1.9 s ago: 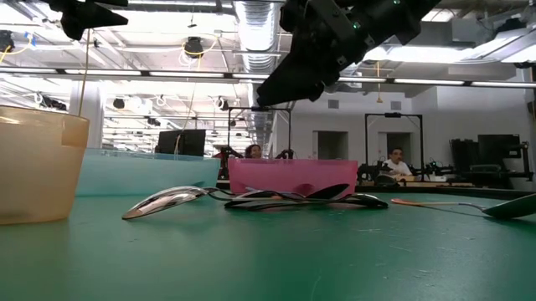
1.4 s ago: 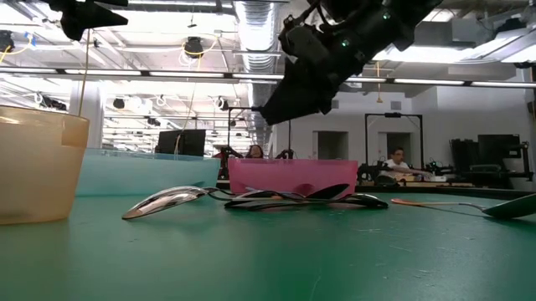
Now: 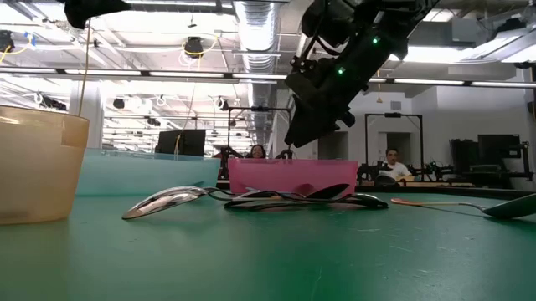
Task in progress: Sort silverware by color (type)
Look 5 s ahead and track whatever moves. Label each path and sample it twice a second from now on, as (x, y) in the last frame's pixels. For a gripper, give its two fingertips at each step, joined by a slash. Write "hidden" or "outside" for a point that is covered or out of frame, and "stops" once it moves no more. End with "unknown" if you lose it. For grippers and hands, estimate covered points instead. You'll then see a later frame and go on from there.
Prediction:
orange-handled spoon: (476, 206) (476, 206) (476, 206) (476, 206) (476, 206) (476, 206) (476, 206) (476, 206) (479, 206) (461, 194) (412, 162)
robot's left gripper: (131, 8)/outside outside (134, 0)/outside (133, 0)/outside outside (137, 3)/outside (136, 4)/outside (136, 4)/outside (136, 5)/outside (136, 7)/outside outside
robot's right gripper: (285, 143)/(295, 146) (299, 180)/(310, 181) (366, 183)/(380, 183) (416, 177)/(429, 175) (456, 161)/(469, 161) (435, 170)/(463, 170) (424, 195)/(454, 196) (432, 215)/(458, 213) (452, 214)/(460, 212) (439, 202)/(440, 202) (373, 160)/(373, 161)

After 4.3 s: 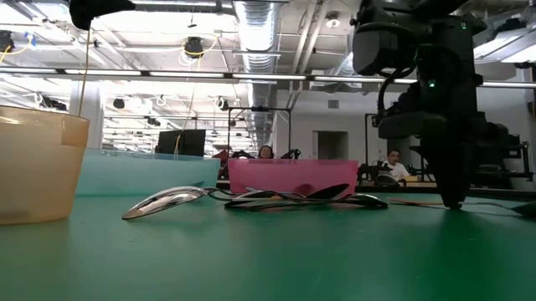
orange-handled spoon: (481, 207) (432, 175) (334, 124) (246, 73) (233, 64) (226, 69) (212, 79) (211, 61) (191, 82) (170, 102) (150, 123)
robot's left gripper: (136, 7)/outside outside outside outside outside outside outside (138, 5)/outside outside outside outside
robot's right gripper: (454, 212)/(455, 212) (404, 180)/(404, 180) (309, 121)/(309, 121) (229, 34)/(229, 35) (229, 42)/(229, 43) (216, 47)/(216, 47) (206, 57)/(207, 57) (210, 47)/(210, 48) (160, 58)/(160, 58) (158, 104)/(158, 104) (145, 114)/(145, 114)

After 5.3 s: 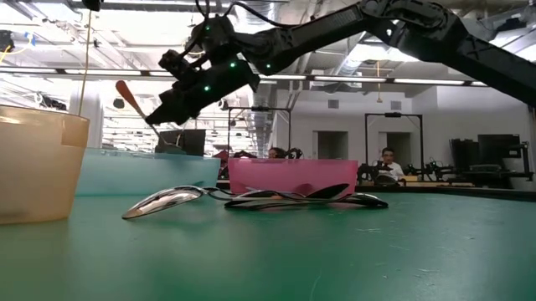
orange-handled spoon: (152, 126) (157, 130) (161, 134) hidden hidden hidden hidden hidden hidden hidden hidden
robot's left gripper: outside outside outside outside (143, 4)/outside (141, 16)/outside (139, 23)/(141, 7) (139, 23)/(141, 6) (139, 24)/(141, 8) (139, 25)/(141, 9) (138, 28)/(141, 13)
robot's right gripper: (147, 120)/(147, 120) (152, 123)/(153, 123) (157, 128)/(159, 128) (153, 127)/(156, 127) (181, 103)/(184, 106) (238, 151)/(238, 154) (278, 183)/(279, 184) (276, 140)/(279, 142) (286, 184)/(293, 184) (275, 193)/(285, 193) (276, 197)/(285, 198)

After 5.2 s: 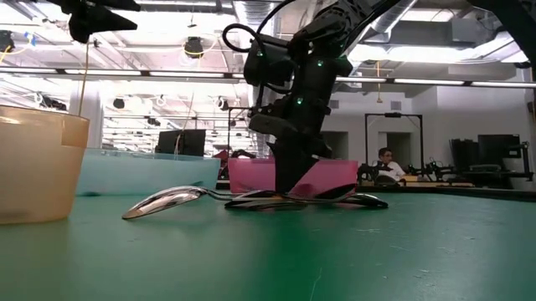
blue-handled spoon: (307, 194) (305, 191) (250, 152) (194, 106) (142, 31) hidden hidden hidden (16, 37) (22, 48) (23, 47)
robot's left gripper: (138, 28)/(141, 12) (138, 28)/(141, 12) (137, 28)/(141, 14) (140, 14)/outside (142, 1)/outside (142, 0)/outside outside outside outside (138, 1)/outside (137, 3)/outside
robot's right gripper: (279, 198)/(283, 198) (276, 191)/(276, 191) (232, 143)/(232, 143) (170, 86)/(170, 86) (126, 3)/(126, 3) outside outside outside (12, 14)/(12, 14) (16, 20)/(16, 20) (11, 12)/(11, 12)

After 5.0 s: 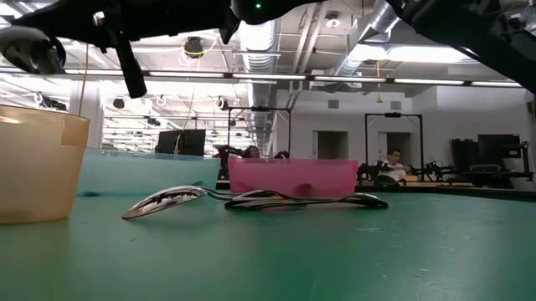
blue-handled spoon: (23, 47) (4, 50) (11, 92) (25, 217) stops
black-handled spoon: (313, 202) (313, 202) (313, 202) (313, 202) (313, 202) (313, 202) (313, 202) (314, 202) (320, 202) (324, 201) (327, 195)
robot's left gripper: (137, 3)/outside (137, 4)/outside (137, 4)/outside (137, 6)/outside (132, 7)/outside (131, 12)/outside (131, 15)/outside (130, 21)/(136, 6) stops
robot's right gripper: (11, 12)/(11, 12) outside outside outside/(1, 33) (140, 76)/(145, 82) (298, 138)/(296, 138) (328, 165)/(325, 165) (350, 190)/(339, 187) (358, 217)/(343, 211) (352, 217)/(347, 214) (349, 204)/(348, 204)

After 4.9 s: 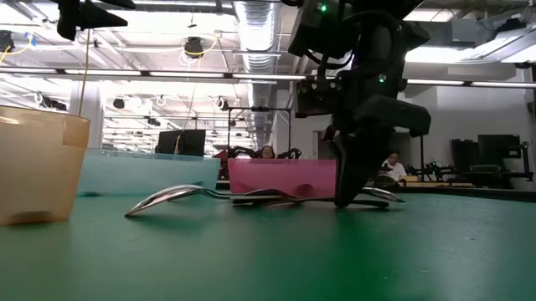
black-handled spoon: (325, 198) (333, 183) (317, 156) (292, 108) (284, 103) hidden hidden hidden hidden hidden hidden
robot's left gripper: (128, 24)/(136, 9) (128, 24)/(136, 9) (128, 24)/(136, 9) (128, 24)/(136, 9) (128, 27)/(135, 12) (127, 28)/(135, 14) (126, 29)/(134, 15) (126, 29)/(134, 15) (130, 26)/(136, 11) (126, 16)/(131, 1) (123, 15)/outside
robot's right gripper: (348, 210)/(347, 210) (343, 191)/(342, 191) (329, 167)/(328, 167) (285, 109)/(286, 109) (284, 109)/(284, 109) (293, 133)/(293, 133) (297, 158)/(298, 158) (296, 148)/(299, 149) (281, 83)/(283, 87) outside/(320, 5) outside

